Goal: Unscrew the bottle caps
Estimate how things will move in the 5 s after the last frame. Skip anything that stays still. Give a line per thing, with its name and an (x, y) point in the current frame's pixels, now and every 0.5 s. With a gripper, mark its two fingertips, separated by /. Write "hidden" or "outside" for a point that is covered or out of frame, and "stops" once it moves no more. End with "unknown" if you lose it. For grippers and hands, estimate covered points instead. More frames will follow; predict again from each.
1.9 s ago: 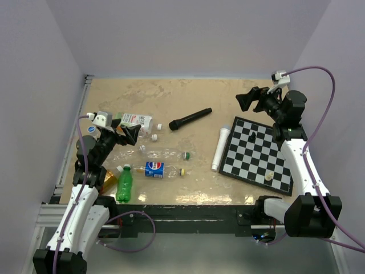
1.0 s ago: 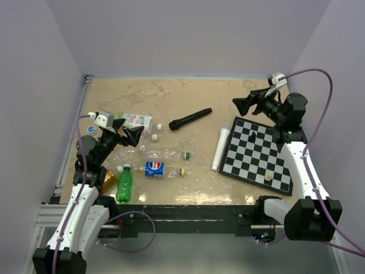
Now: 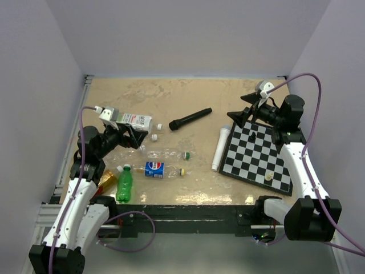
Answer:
robot's left gripper: (131, 125)/(147, 131) (131, 127)/(147, 132) (131, 127)/(147, 132) (133, 128)/(149, 133) (137, 130)/(153, 136) (139, 131)/(155, 137) (142, 134)/(159, 141) (148, 138)/(165, 148) (150, 144)/(167, 155) (151, 146)/(167, 158) (155, 145)/(170, 159)

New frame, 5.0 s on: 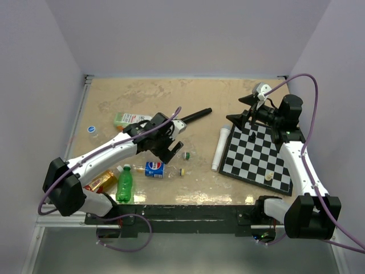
clear bottle with green cap: (168, 155) (168, 155) (168, 154) (167, 152) (172, 145) (182, 130) (191, 124) (193, 120) (193, 115) (195, 110) (196, 108)
robot's left gripper: (156, 145)/(170, 159) (163, 142)/(172, 155) (164, 145)/(172, 158) (165, 146)/(173, 159) (171, 143)/(177, 152) (181, 125)/(189, 133) (189, 120)/(197, 128) (192, 118)/(201, 123) (192, 112)/(201, 116) (194, 107)/(202, 110) (194, 103)/(202, 106)
robot's right gripper: (227, 115)/(239, 99) (227, 116)/(238, 100) (226, 117)/(238, 101) (226, 117)/(238, 101) (226, 118)/(237, 102) (226, 119)/(237, 103) (225, 120)/(236, 104) (223, 124)/(232, 107) (221, 127)/(228, 109) (218, 128)/(224, 109) (218, 127)/(223, 109)

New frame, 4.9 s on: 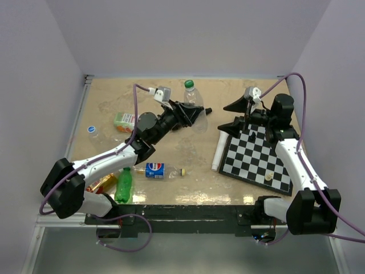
clear bottle with green cap: (196, 108) (198, 107) (202, 105) (205, 105) (205, 106) (199, 116) (197, 129) (198, 135) (196, 139) (194, 141) (193, 143)
robot's left gripper: (194, 104)/(202, 107) (195, 101)/(203, 102) (201, 105)/(208, 106) (206, 105)/(213, 106) (201, 105)/(214, 108) (166, 107)/(181, 120) (158, 134)/(170, 153) (161, 137)/(170, 157) (163, 141)/(171, 160) (167, 140)/(174, 156) (171, 134)/(178, 149)
robot's right gripper: (218, 126)/(223, 108) (213, 129)/(217, 113) (207, 122)/(215, 108) (199, 124)/(206, 113) (201, 123)/(204, 117) (202, 132)/(204, 124) (205, 141)/(205, 131) (207, 143)/(206, 133) (206, 145)/(205, 134) (204, 146)/(203, 136) (203, 148)/(202, 138)

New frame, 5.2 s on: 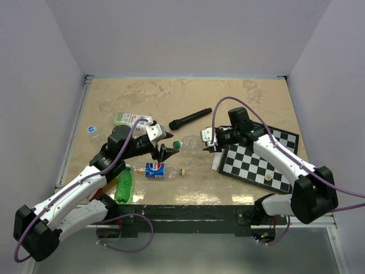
robot's left gripper: (173, 136)/(179, 150) (177, 141)/(179, 148) (173, 140)/(177, 145) (171, 139)/(175, 139) (170, 139)/(175, 139) (170, 139)/(175, 139) (159, 134)/(172, 136) (147, 129)/(165, 137) (146, 128)/(161, 145) (166, 134)/(173, 154) (175, 137)/(178, 151)

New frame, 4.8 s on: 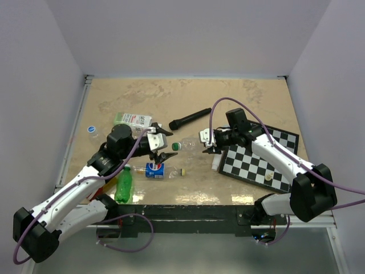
robot's left gripper: (173, 134)/(177, 152) (176, 139)/(179, 151) (176, 142)/(178, 150) (174, 142)/(177, 147) (172, 143)/(176, 144) (172, 143)/(176, 143) (172, 143)/(176, 143) (166, 140)/(175, 142) (154, 134)/(169, 142) (151, 128)/(164, 148) (158, 131)/(167, 154)

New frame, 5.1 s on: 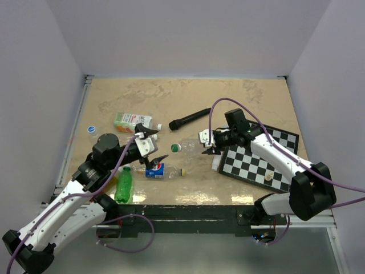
robot's left gripper: (158, 132)/(168, 154) (161, 137)/(169, 159) (171, 137)/(176, 156) (175, 144)/(177, 154) (176, 145)/(178, 152) (173, 145)/(177, 147) (169, 144)/(178, 147) (156, 137)/(171, 149) (156, 136)/(167, 158) (168, 138)/(174, 160) (174, 142)/(177, 158)

